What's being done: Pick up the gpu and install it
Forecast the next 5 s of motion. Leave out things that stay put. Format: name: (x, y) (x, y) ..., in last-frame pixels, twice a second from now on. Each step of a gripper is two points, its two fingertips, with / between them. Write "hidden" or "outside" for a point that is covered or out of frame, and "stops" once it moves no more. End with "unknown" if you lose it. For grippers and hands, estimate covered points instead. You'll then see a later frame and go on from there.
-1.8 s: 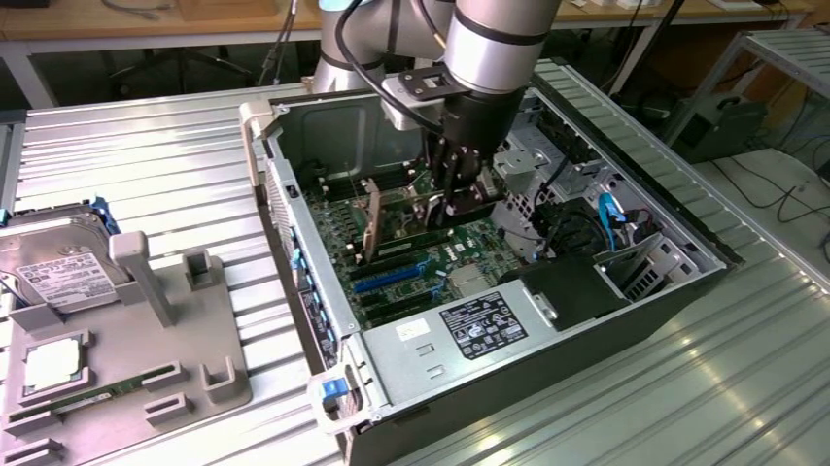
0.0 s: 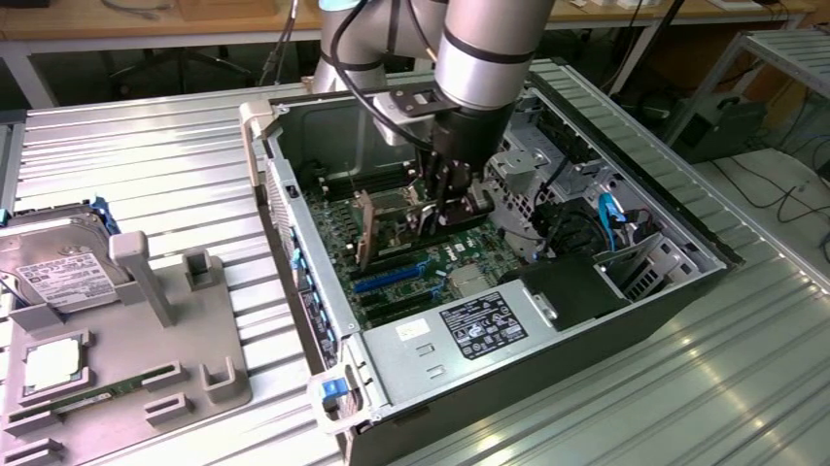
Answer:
graphics card with metal bracket: (425, 223) (420, 226) (416, 229) (414, 230) (408, 233) (404, 235) (403, 236) (399, 238) (397, 240) stops
gripper: (431, 218)/(438, 230) (427, 221)/(434, 233) (424, 225)/(431, 236) (421, 226)/(428, 238) (416, 228)/(423, 240) (412, 230)/(419, 242) (412, 232)/(418, 244) (408, 234)/(415, 246) (408, 235)/(414, 247) stops

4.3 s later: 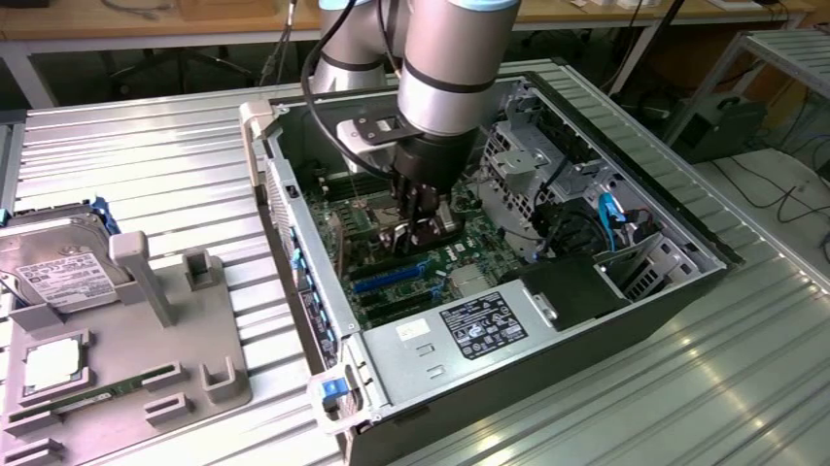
graphics card with metal bracket: (396, 241) (394, 243) (393, 244) (392, 246) (391, 248) (390, 250) (390, 253) (387, 254) (386, 256) stops
gripper: (405, 236)/(412, 248) (403, 238)/(410, 250) (401, 240)/(407, 251) (401, 241)/(407, 253) (401, 243)/(407, 255) (399, 245)/(406, 257) (400, 247)/(406, 259) (398, 248)/(404, 260) (395, 250)/(402, 262) stops

